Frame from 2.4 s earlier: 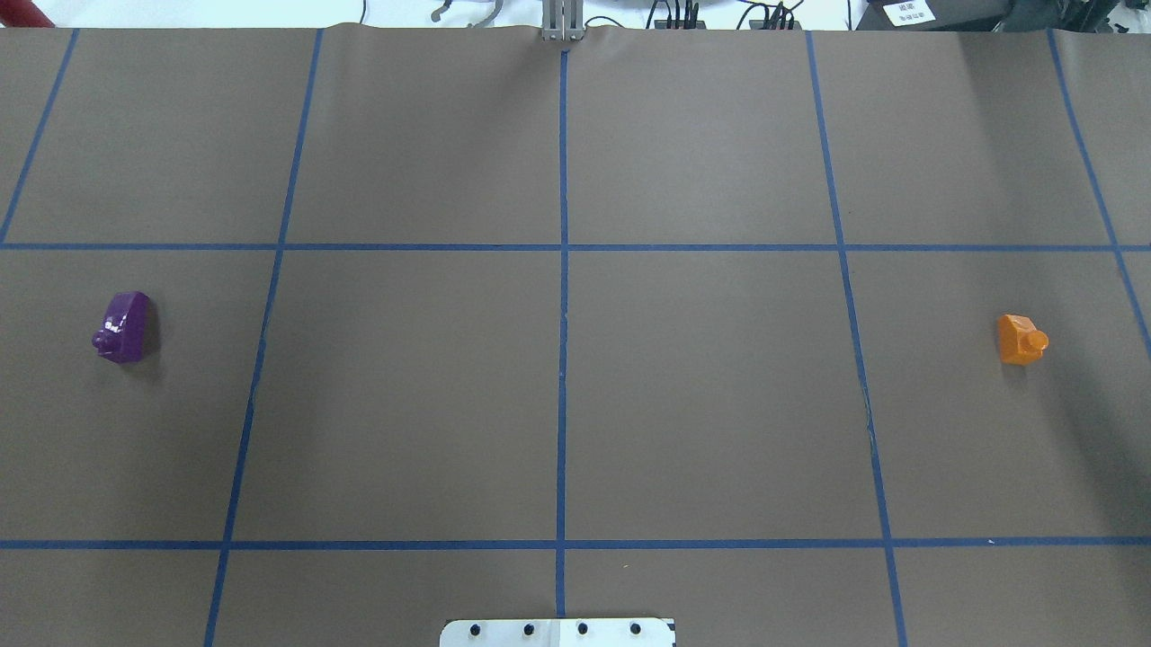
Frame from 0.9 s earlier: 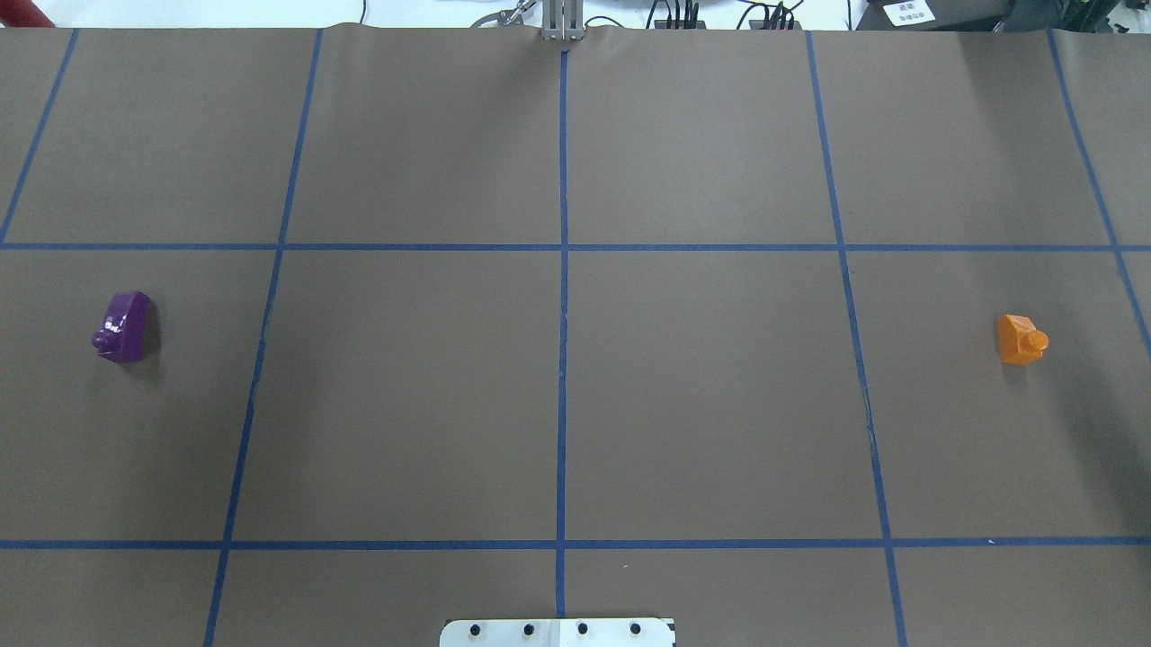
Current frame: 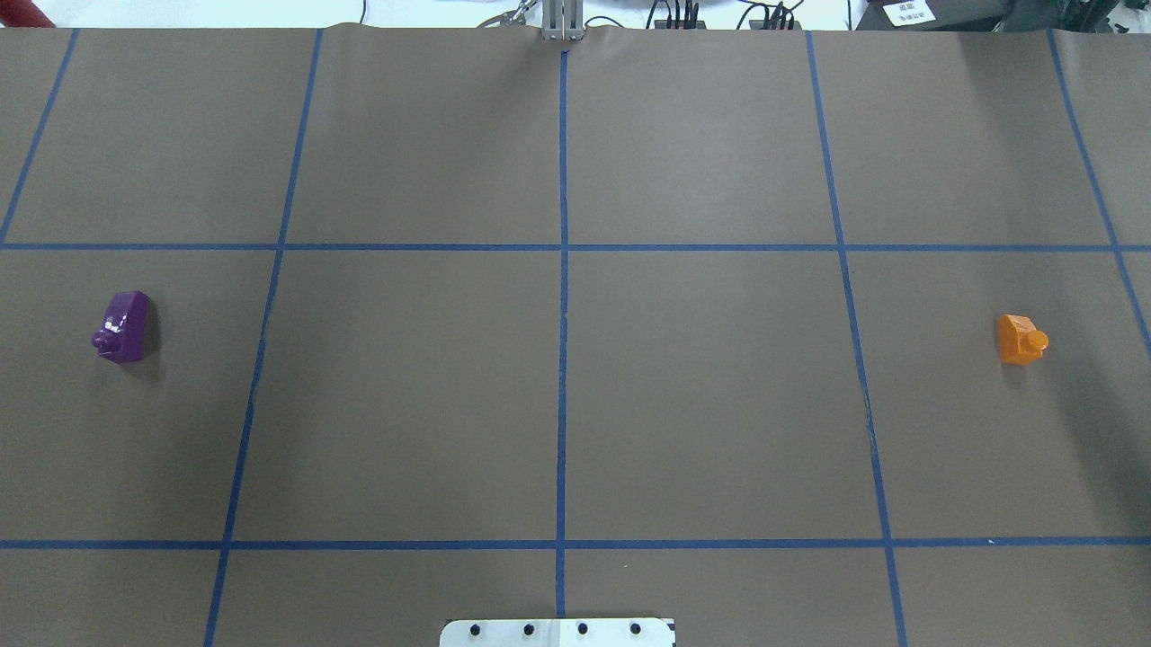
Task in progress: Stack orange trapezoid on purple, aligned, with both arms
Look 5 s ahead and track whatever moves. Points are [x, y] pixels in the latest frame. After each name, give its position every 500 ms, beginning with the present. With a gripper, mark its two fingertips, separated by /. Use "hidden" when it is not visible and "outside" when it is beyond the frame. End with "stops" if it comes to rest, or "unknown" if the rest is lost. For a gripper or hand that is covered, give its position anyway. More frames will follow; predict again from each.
purple trapezoid block: [122, 327] [122, 327] [122, 327] [122, 327] [122, 327] [122, 327] [122, 327] [136, 318] [205, 290] [357, 306] [508, 321]
robot's left gripper: outside outside outside outside outside/[55, 275] [69, 316]/[136, 312] [80, 331]/[141, 328] [110, 331]/[134, 329] [197, 282]/[223, 280] [408, 293]/[433, 295] [531, 320]/[557, 322]
robot's right gripper: outside outside outside outside outside outside stops

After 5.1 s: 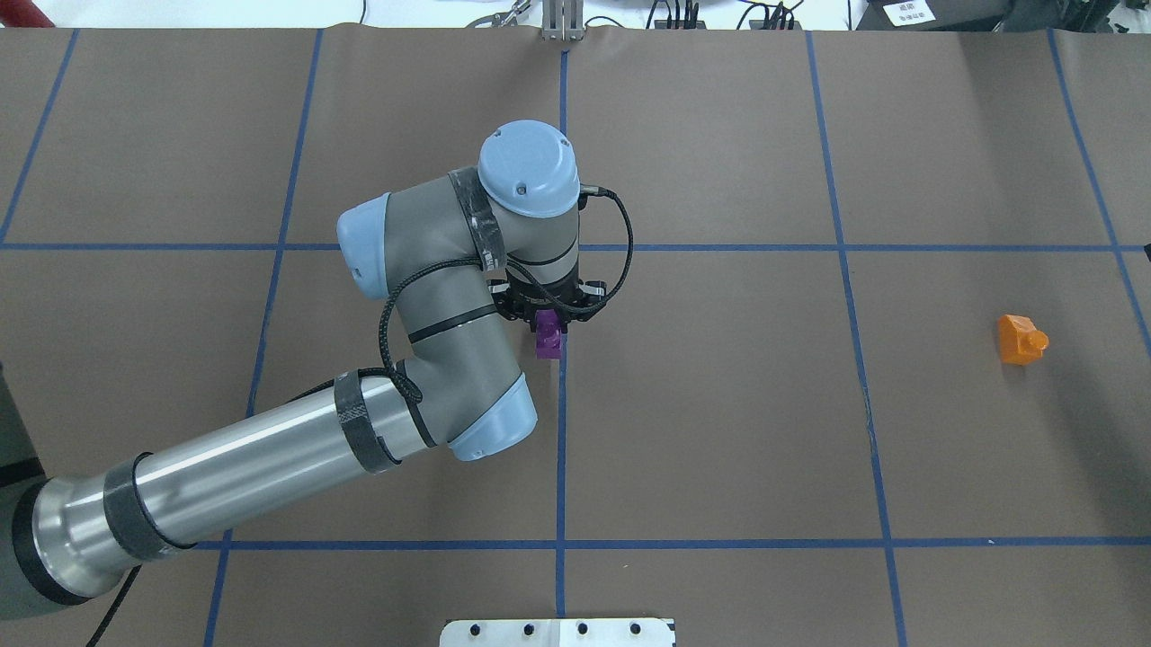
purple trapezoid block: [547, 325] [557, 345] [563, 358] stops
orange trapezoid block: [1022, 340] [1022, 340] [1022, 340] [1022, 340] [1022, 340] [1022, 340] [1022, 340] [1022, 340] [1022, 340] [1008, 328] [986, 310]
robot's left gripper: [537, 327]/[562, 328] [545, 348]/[570, 347] [549, 357]/[574, 357] [551, 361]/[576, 361] [535, 347]/[592, 345] [518, 300]/[590, 293] [512, 292]/[585, 284] [511, 291]/[585, 282] [511, 291]/[584, 282] [511, 292]/[584, 281] [506, 284]/[580, 273]
robot's right gripper: [1146, 259]/outside [1145, 260]/outside [1144, 262]/outside [1143, 262]/outside [1127, 268]/outside [1039, 280]/[1105, 281] [995, 308]/[1058, 312] [994, 327]/[1056, 329] [991, 336]/[1048, 338] [1000, 341]/[1028, 342] [978, 326]/[1001, 326]

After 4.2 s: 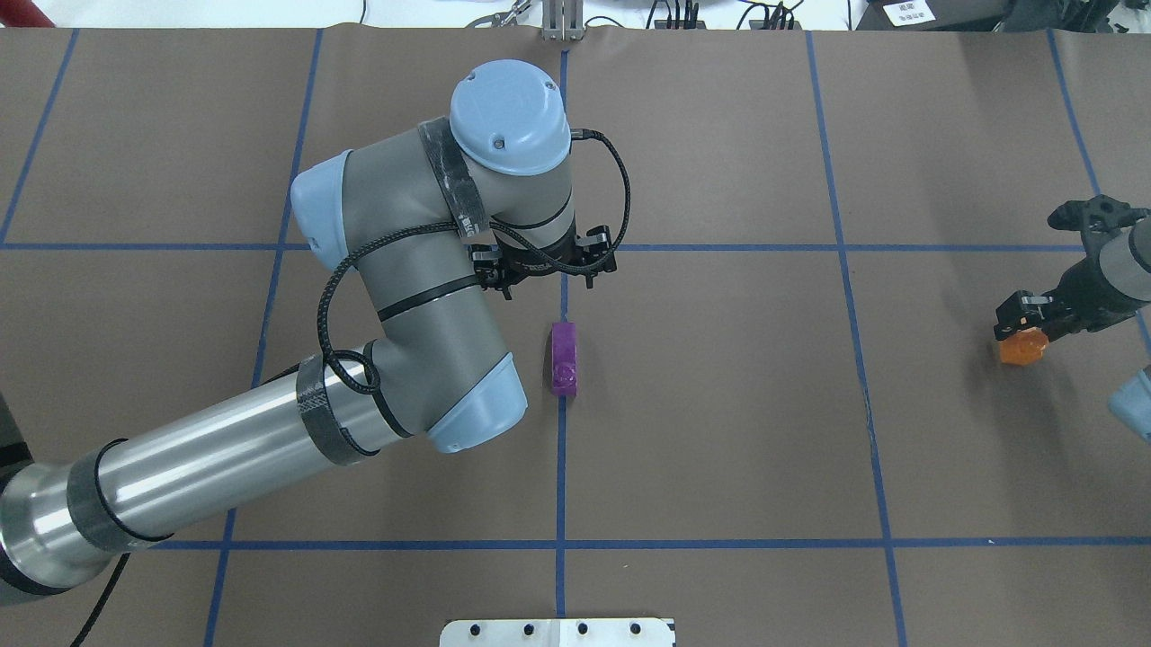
orange trapezoid block: [1022, 340] [1000, 322] [963, 303] [803, 279] [649, 336] [587, 356] [575, 358] stops
robot's left gripper: [511, 291]/[584, 281] [511, 292]/[584, 281] [492, 281]/[565, 272] [366, 282]/[440, 285] [298, 269]/[372, 277] [286, 268]/[360, 276] stops
robot's right gripper: [992, 337]/[1044, 339] [1000, 341]/[1023, 341] [948, 300]/[972, 301] [783, 276]/[809, 278] [615, 339]/[642, 340] [562, 358]/[589, 357] stops

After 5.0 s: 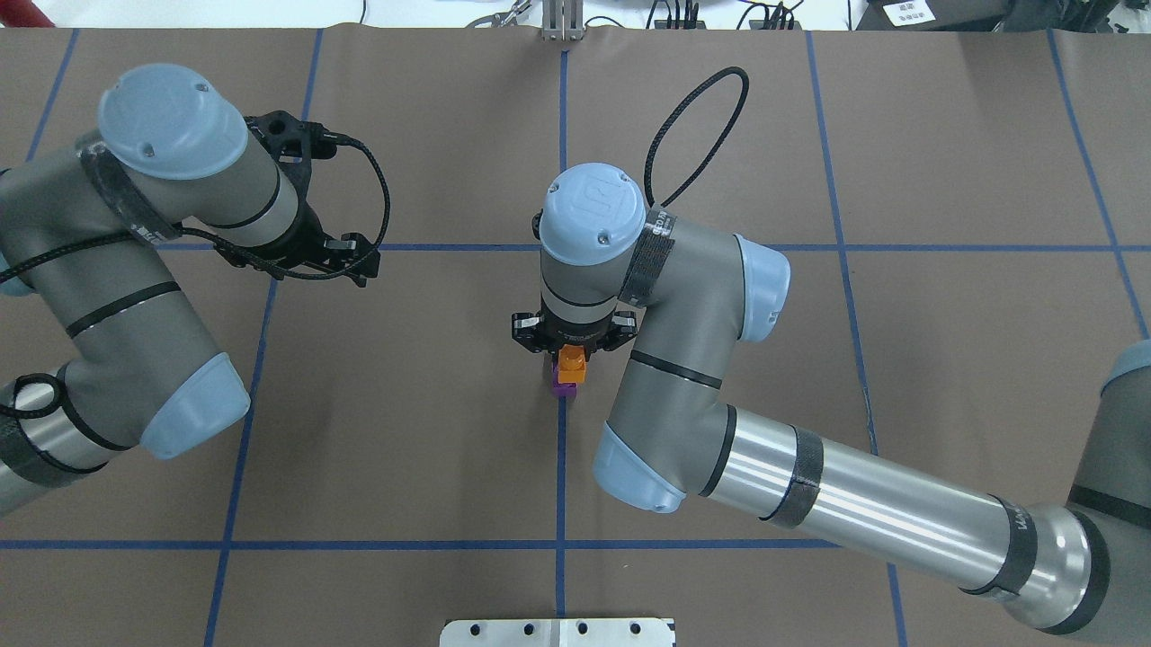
robot's left gripper: [286, 272]/[360, 279] [286, 272]/[361, 279] [286, 271]/[361, 279] [287, 272]/[362, 279] [288, 274]/[363, 280] [289, 272]/[364, 279] [229, 243]/[304, 257] [44, 203]/[118, 229] outside outside outside
robot's right gripper: [555, 358]/[581, 357] [552, 360]/[578, 359] [552, 368]/[577, 367] [553, 369]/[578, 368] [552, 370]/[578, 368] [528, 357]/[596, 354] [629, 285]/[703, 287] [864, 229]/[936, 225] [1105, 232]/outside outside outside

